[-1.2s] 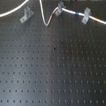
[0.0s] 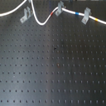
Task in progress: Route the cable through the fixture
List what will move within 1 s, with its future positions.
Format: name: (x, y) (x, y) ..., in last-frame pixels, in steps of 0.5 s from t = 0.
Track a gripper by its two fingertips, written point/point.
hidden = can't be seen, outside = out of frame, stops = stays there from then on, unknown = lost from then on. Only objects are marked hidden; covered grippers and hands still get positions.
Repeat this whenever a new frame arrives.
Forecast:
white cable with colored bands: (48, 19) (48, 14) (47, 14)
robot gripper: (29, 2)/(31, 1) (24, 1)/(26, 0) (25, 3)/(26, 2)

